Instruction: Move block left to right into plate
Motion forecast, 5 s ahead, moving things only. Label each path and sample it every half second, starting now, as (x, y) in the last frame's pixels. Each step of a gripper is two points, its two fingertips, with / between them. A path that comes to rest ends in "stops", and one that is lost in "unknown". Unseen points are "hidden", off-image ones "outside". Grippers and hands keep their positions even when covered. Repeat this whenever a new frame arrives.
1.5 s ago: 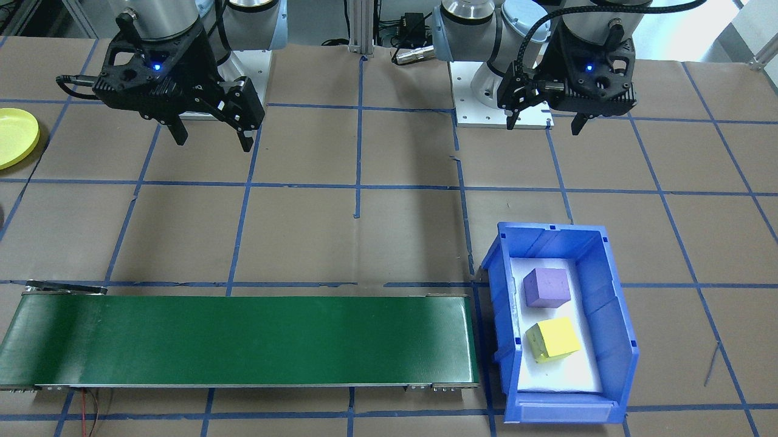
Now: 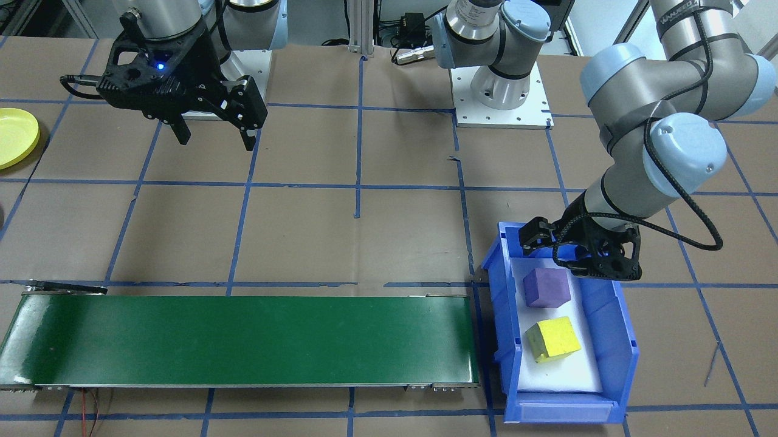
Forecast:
purple block: (547, 286) (547, 286) (547, 286) (547, 286) (516, 293) (483, 299) (454, 308) (441, 324) (426, 328) (409, 328) (392, 328)
right gripper: (526, 252)/(576, 269) (530, 264)/(574, 278) (533, 275)/(571, 286) (536, 286)/(569, 295) (501, 293)/(537, 300) (465, 300)/(503, 306) (433, 309)/(473, 314) (420, 327)/(462, 330) (439, 326)/(483, 332) (466, 320)/(512, 331) (493, 315)/(542, 330)

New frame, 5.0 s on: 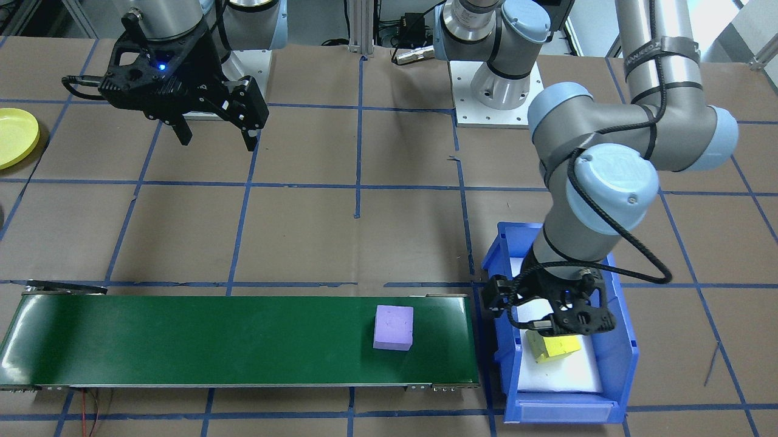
purple block: (393, 328) (375, 328) (357, 328) (338, 328) (319, 328) (300, 328) (281, 328) (261, 328) (242, 328) (222, 328) (202, 328)
yellow block: (553, 339) (553, 339) (553, 339) (547, 337) (519, 327) (492, 316) (451, 322) (430, 326) (424, 326) (417, 325) (399, 324)
left gripper: (186, 144)/(252, 149) (186, 144)/(252, 150) (186, 144)/(252, 151) (185, 146)/(251, 153) (183, 155)/(247, 162) (181, 164)/(244, 172) (195, 204)/(250, 198) (151, 230)/(203, 220) (70, 240)/(124, 236) (0, 253)/(55, 254) (1, 284)/(50, 284)
right gripper: (492, 314)/(541, 329) (531, 342)/(580, 362) (534, 345)/(580, 360) (526, 343)/(570, 352) (499, 329)/(542, 338) (473, 316)/(514, 323) (428, 321)/(471, 328) (407, 325)/(450, 332) (403, 325)/(447, 332) (404, 318)/(451, 325) (444, 273)/(495, 276)

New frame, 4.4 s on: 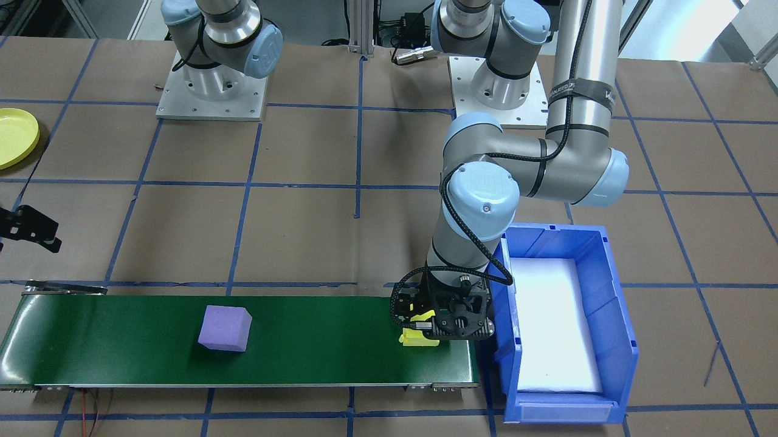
purple block: (225, 328) (205, 328) (185, 328) (165, 328) (145, 328) (124, 328) (105, 328) (92, 328) (57, 326) (17, 324) hidden
yellow block: (419, 325) (402, 324) (384, 323) (364, 323) (344, 324) (324, 324) (304, 324) (286, 324) (266, 324) (246, 324) (227, 324)
left gripper: (0, 249)/(56, 250) (1, 280)/(51, 280) (1, 305)/(43, 307) (3, 320)/(39, 324) (15, 330)/(60, 327) (31, 336)/(82, 329) (55, 334)/(103, 329) (66, 335)/(111, 331) outside outside outside
right gripper: (399, 324)/(445, 331) (438, 280)/(489, 283) (473, 217)/(529, 217) (492, 144)/(556, 142) (497, 147)/(563, 147) (503, 151)/(570, 152) (510, 157)/(577, 157) (512, 161)/(579, 161) stops

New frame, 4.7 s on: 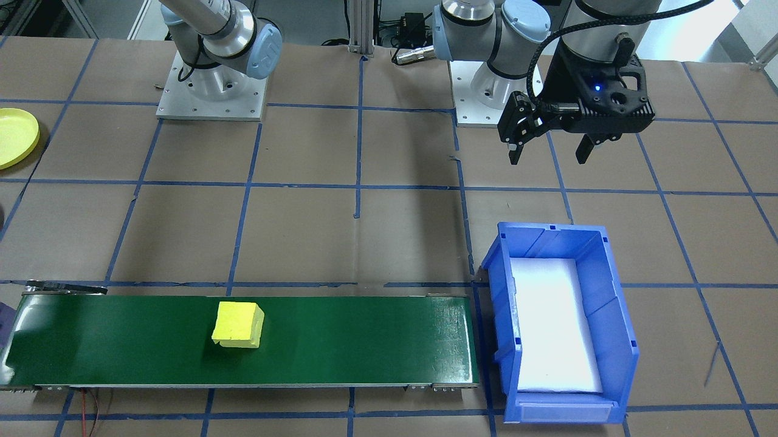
yellow block: (238, 324) (219, 324) (199, 324) (180, 324) (160, 324) (140, 324) (120, 323) (101, 323) (83, 323) (64, 323) (44, 322)

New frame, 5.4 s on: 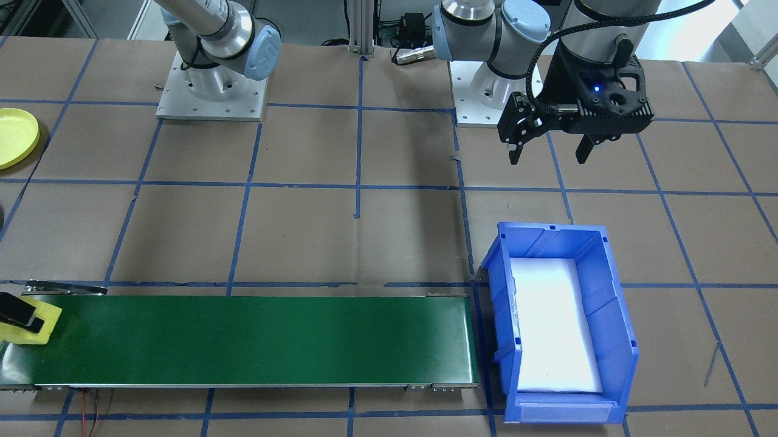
yellow block: (28, 322) hidden hidden (0, 136) stops
left gripper: (0, 331)/(40, 329) outside outside outside outside outside outside (123, 137)/(185, 149) (121, 139)/(184, 150) (117, 143)/(183, 152) (139, 143)/(208, 148)

